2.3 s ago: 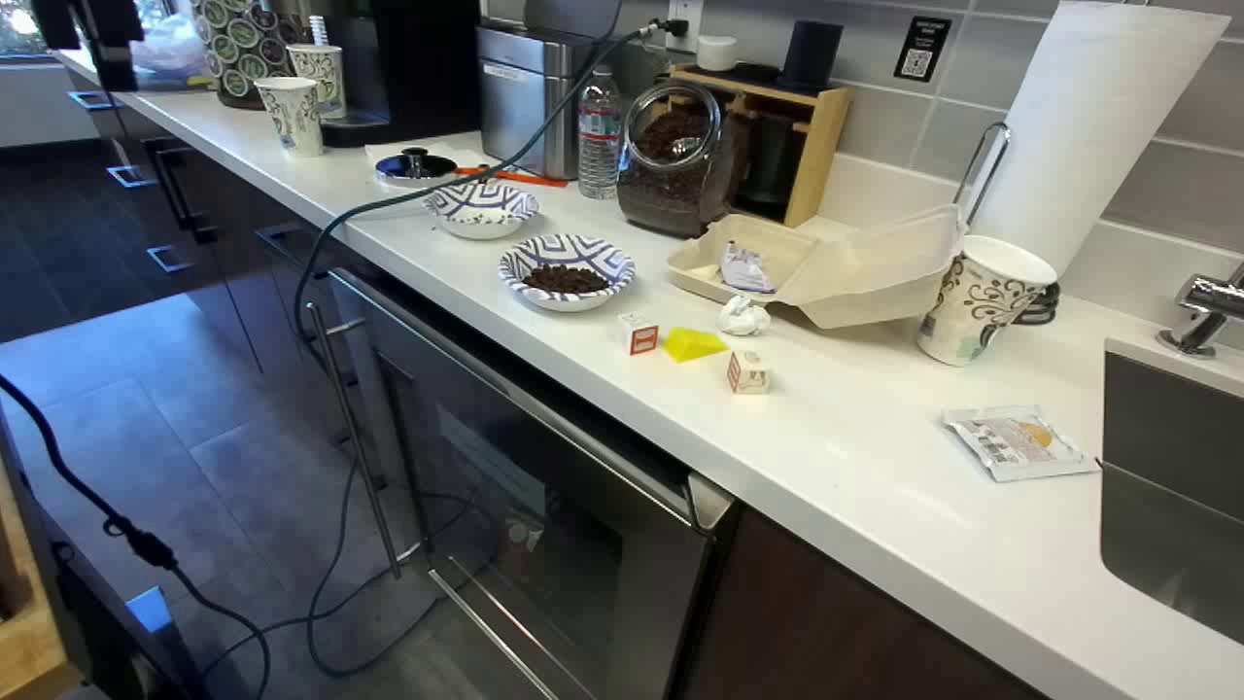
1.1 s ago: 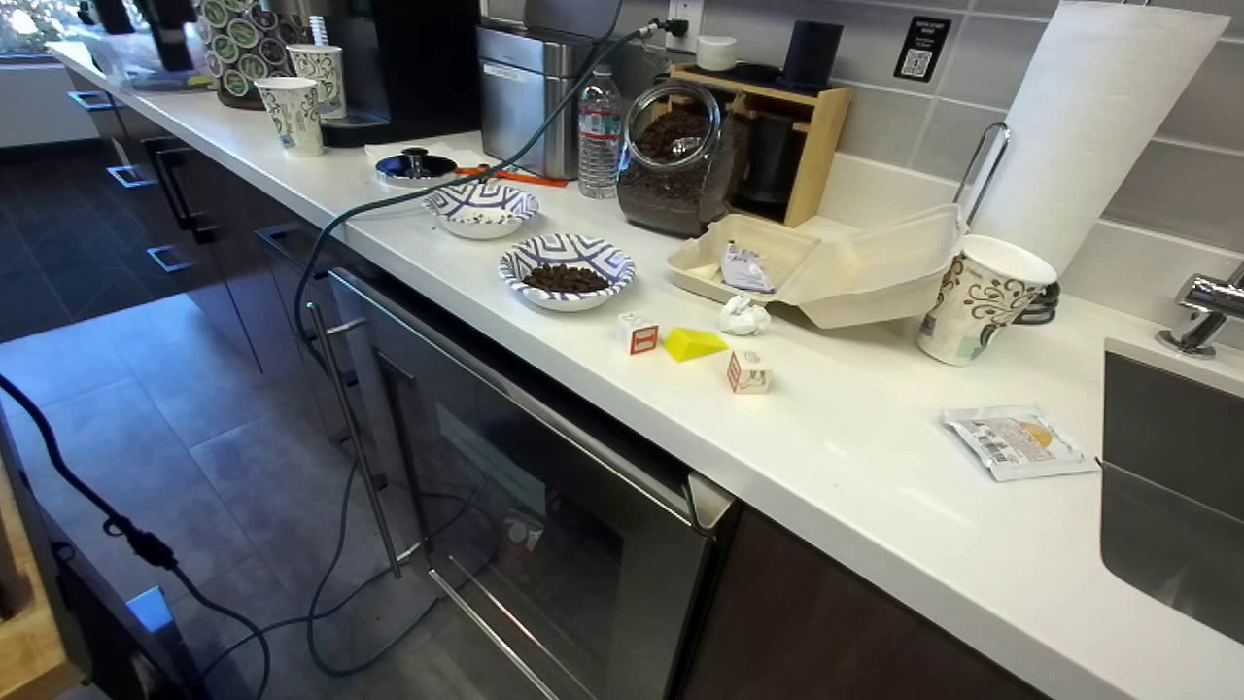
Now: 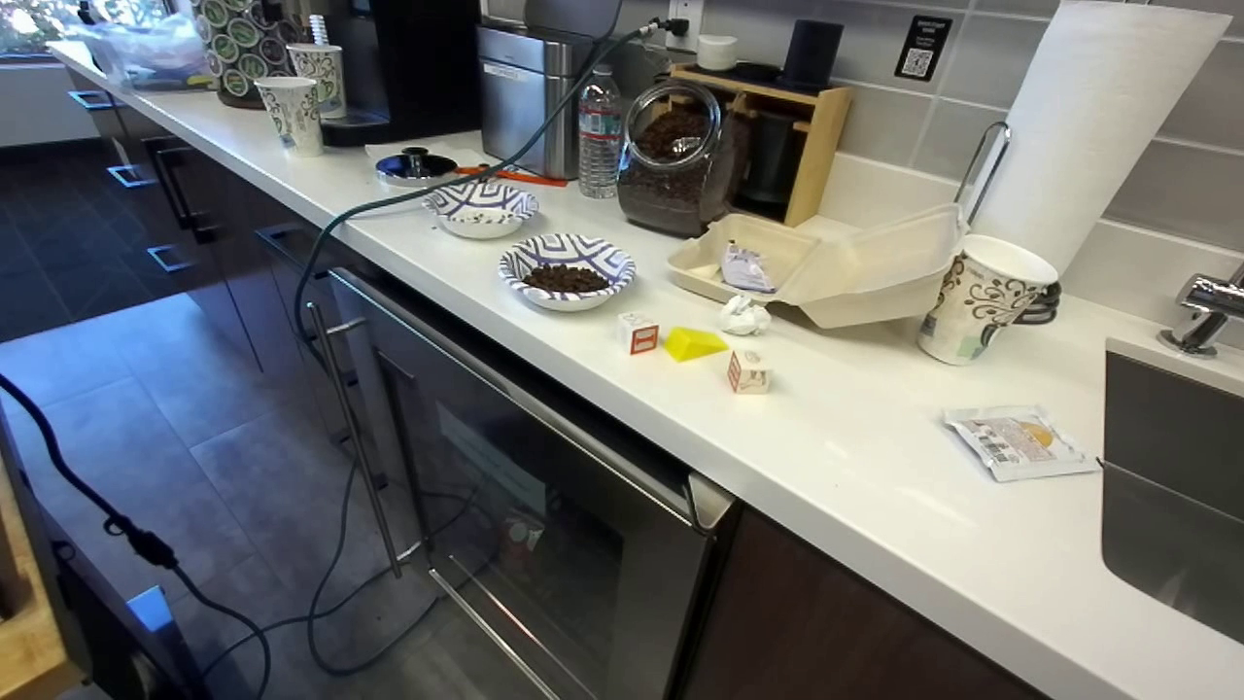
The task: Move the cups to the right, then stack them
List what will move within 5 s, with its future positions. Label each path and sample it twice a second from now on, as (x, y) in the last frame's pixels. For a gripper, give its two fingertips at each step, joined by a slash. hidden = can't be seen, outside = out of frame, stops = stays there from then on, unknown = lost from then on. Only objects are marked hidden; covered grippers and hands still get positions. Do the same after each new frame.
patterned paper cup: (317, 80) (317, 80) (317, 80) (317, 80) (317, 80) (317, 80) (317, 80) (318, 80) (326, 74) (322, 49) (328, 42)
black robot gripper: outside outside outside outside (291, 19)/(331, 25) (298, 34)/(335, 41) (304, 45)/(339, 53) (320, 49)/(341, 60) (331, 49)/(341, 59) (322, 25)/(329, 31) (321, 13)/(325, 19)

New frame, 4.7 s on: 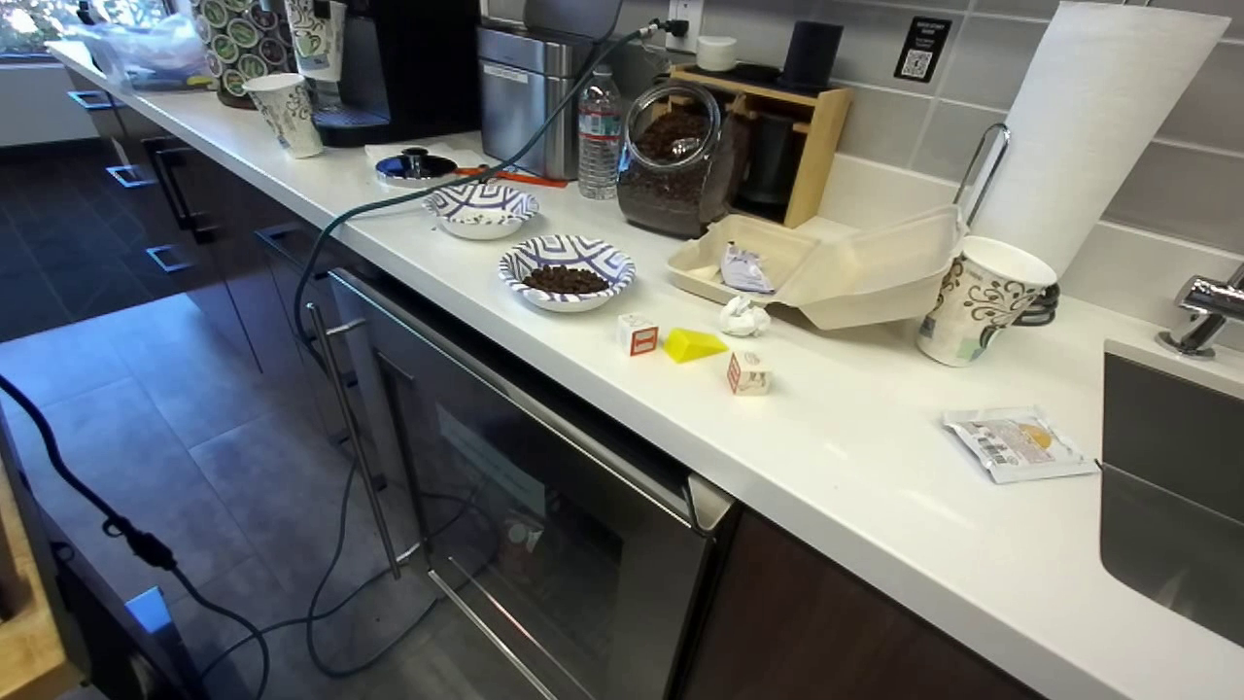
patterned paper cup: (317, 37) (333, 44) (360, 62) (440, 89) (514, 116) (534, 134) (540, 151) (537, 161) stops
black robot gripper: (317, 12)/(323, 17) (322, 13)/(326, 19) (344, 33)/(350, 39) (419, 61)/(426, 62) (490, 92)/(498, 89) (510, 114)/(518, 110) (516, 133)/(524, 129) (515, 139)/(534, 125) (499, 83)/(531, 61) (426, 30)/(463, 13) (320, 33)/(358, 22)

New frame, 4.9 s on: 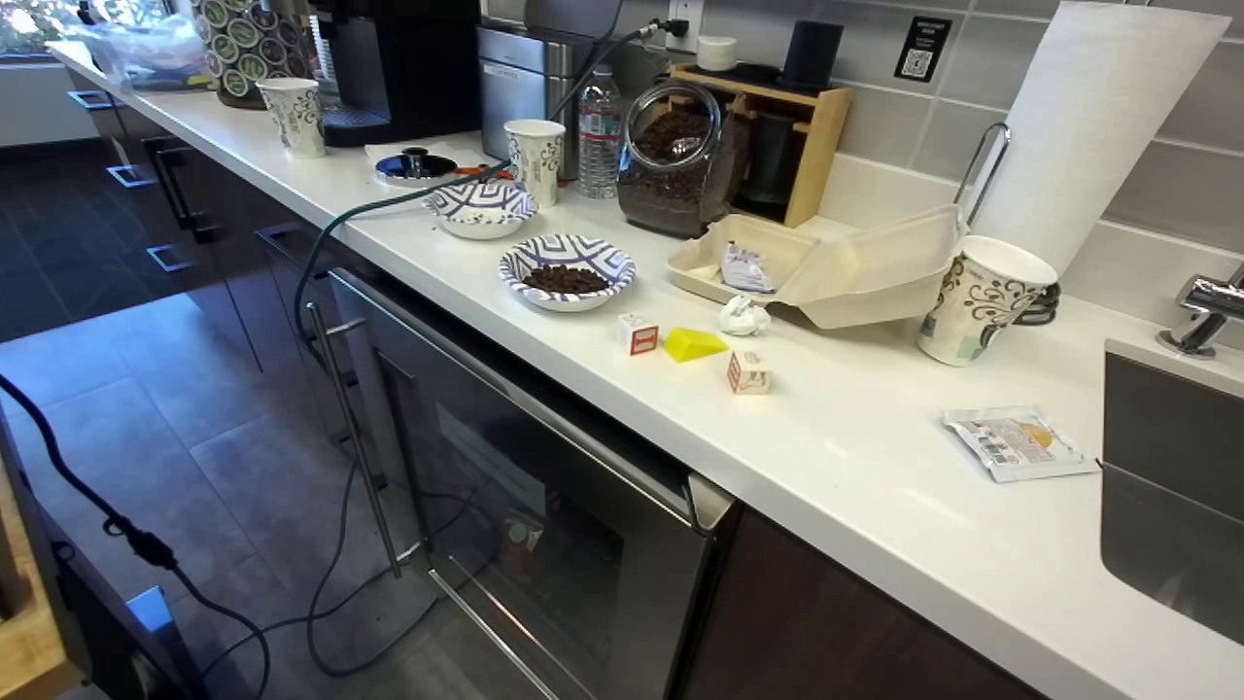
patterned paper cup: (295, 117) (295, 117) (295, 117) (295, 117) (295, 117) (297, 111) (298, 101) (320, 77) (341, 50) (411, 47) (477, 57)
black robot gripper: (323, 31)/(362, 19) (302, 42)/(337, 37) (282, 54)/(313, 55) (280, 75)/(307, 80) (290, 91)/(313, 102) (296, 90)/(313, 102) (299, 82)/(309, 90) (315, 60)/(322, 65) (329, 31)/(337, 37) (393, 27)/(401, 30) (457, 38)/(465, 37)

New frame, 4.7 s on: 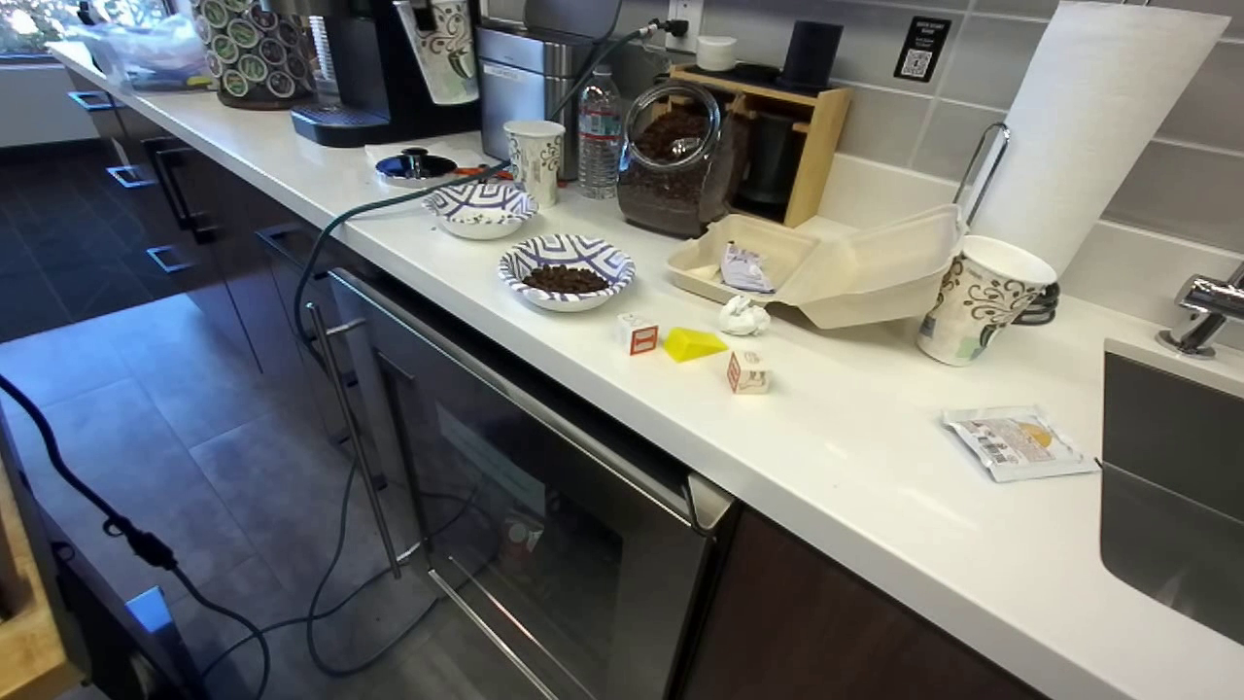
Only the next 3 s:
patterned paper cup: (441, 49) (495, 61) (528, 74) (530, 89) (532, 105) (536, 126) (541, 151)
black robot gripper: (422, 27)/(430, 29) (475, 43)/(483, 41) (508, 59)/(516, 55) (509, 75)/(517, 71) (511, 91)/(518, 87) (512, 109)/(525, 102) (515, 129)/(536, 117)

